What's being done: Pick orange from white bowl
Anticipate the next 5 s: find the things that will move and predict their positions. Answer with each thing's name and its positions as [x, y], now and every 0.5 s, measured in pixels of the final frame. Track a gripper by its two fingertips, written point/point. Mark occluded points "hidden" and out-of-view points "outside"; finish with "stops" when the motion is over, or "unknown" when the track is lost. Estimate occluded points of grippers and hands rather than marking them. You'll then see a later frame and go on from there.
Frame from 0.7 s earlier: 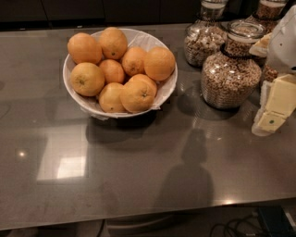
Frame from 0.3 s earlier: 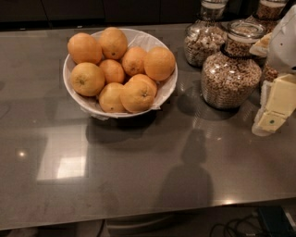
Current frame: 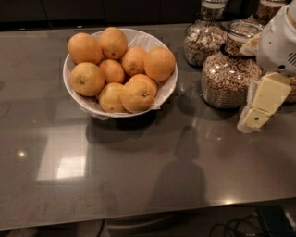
robot gripper with cream fingers: [245, 129]/[241, 50] [219, 120]/[218, 41] [204, 113]/[205, 35] [194, 107]/[197, 29] [187, 101]/[192, 23] [182, 97]/[189, 19] [178, 92]/[187, 18] [175, 89]/[185, 17] [172, 88]/[182, 18] [168, 85]/[178, 22] [164, 80]/[172, 31]

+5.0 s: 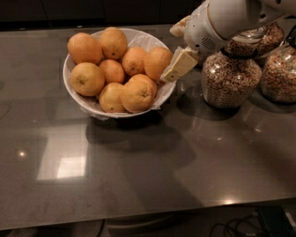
robot gripper with cream fingers: [164, 80]/[172, 31] [162, 77]/[169, 36] [159, 77]/[165, 38] [155, 78]/[160, 40] [153, 80]/[157, 43] [151, 81]/[154, 46] [151, 81]/[153, 47] [151, 80]/[154, 48] [151, 80]/[154, 48] [151, 80]/[153, 47] [150, 77]/[152, 45]

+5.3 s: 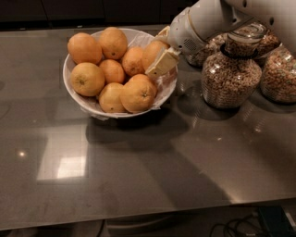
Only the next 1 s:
orange: [158, 57] [160, 46] [160, 36]
robot gripper with cream fingers: [149, 75]/[151, 43] [151, 66]/[153, 31] [151, 57]/[152, 18]

